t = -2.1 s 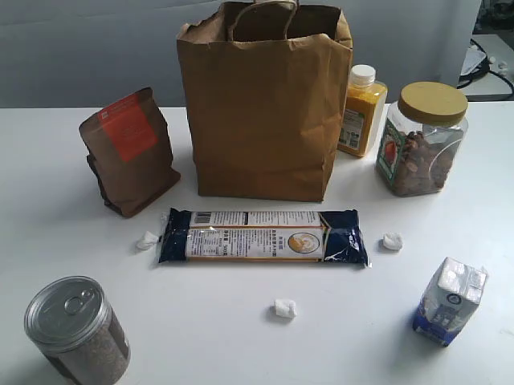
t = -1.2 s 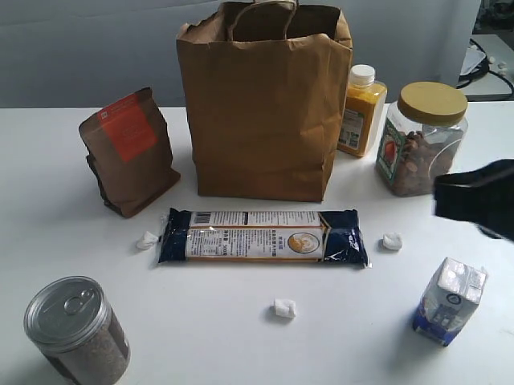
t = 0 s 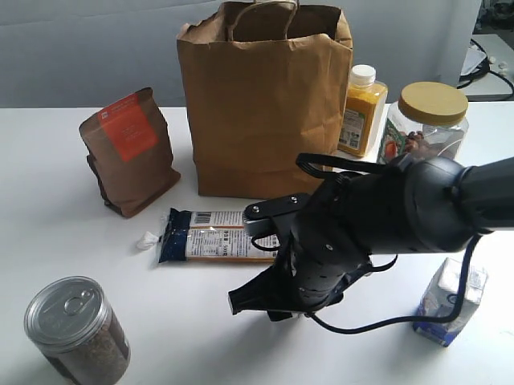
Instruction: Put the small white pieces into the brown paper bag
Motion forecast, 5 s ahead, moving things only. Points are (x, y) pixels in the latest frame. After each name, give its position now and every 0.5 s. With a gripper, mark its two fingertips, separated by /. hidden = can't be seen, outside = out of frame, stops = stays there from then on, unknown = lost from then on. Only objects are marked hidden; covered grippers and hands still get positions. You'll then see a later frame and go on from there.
small white piece: (289, 310) hidden (298, 317) hidden hidden hidden hidden hidden hidden hidden hidden
robot's right gripper: (269, 315)/(301, 304) (278, 311)/(299, 304) (291, 314)/(299, 312) (287, 296)/(288, 296) (288, 211)/(289, 210) (355, 18)/(356, 18) outside outside outside (408, 142)/(421, 139) (374, 202)/(413, 194)

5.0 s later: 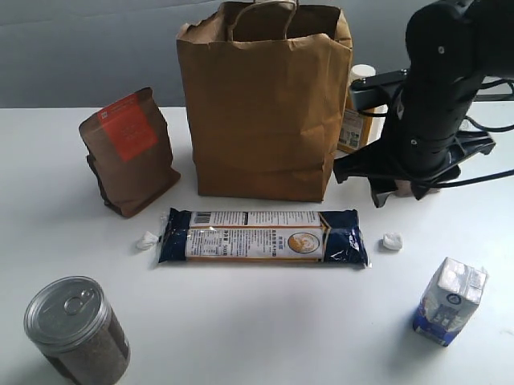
small white piece: (392, 241) (392, 241) (391, 242) (390, 240) (392, 227) hidden hidden hidden hidden hidden hidden
robot's right gripper: (374, 202)/(413, 194) (381, 227)/(418, 222) (370, 237)/(404, 234) (377, 247)/(391, 246) (389, 208)/(393, 208) (399, 26)/(403, 27) outside outside outside/(318, 1) (373, 109)/(374, 109) (217, 201)/(218, 200)

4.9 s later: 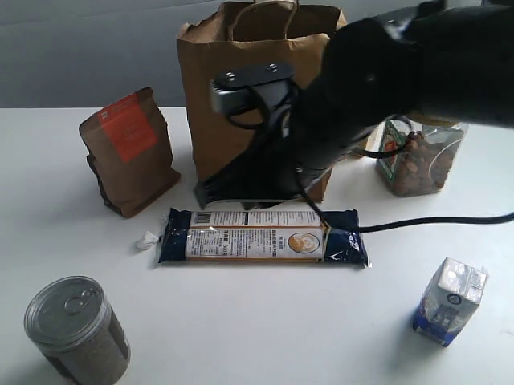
robot's right gripper: (252, 199)/(252, 199) (138, 214)/(166, 206) (131, 241)/(163, 229) (123, 227)/(154, 215) (125, 244)/(154, 234) (136, 245)/(141, 243) (189, 211)/(195, 208) (336, 82)/(342, 82) outside outside outside

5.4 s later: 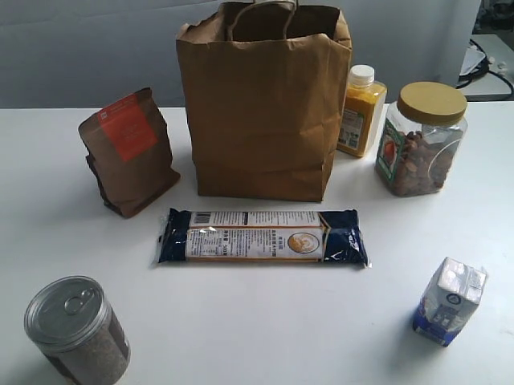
robot's right gripper: outside (435, 55)/(435, 55) (491, 145)/(491, 145) outside outside outside outside outside outside outside outside

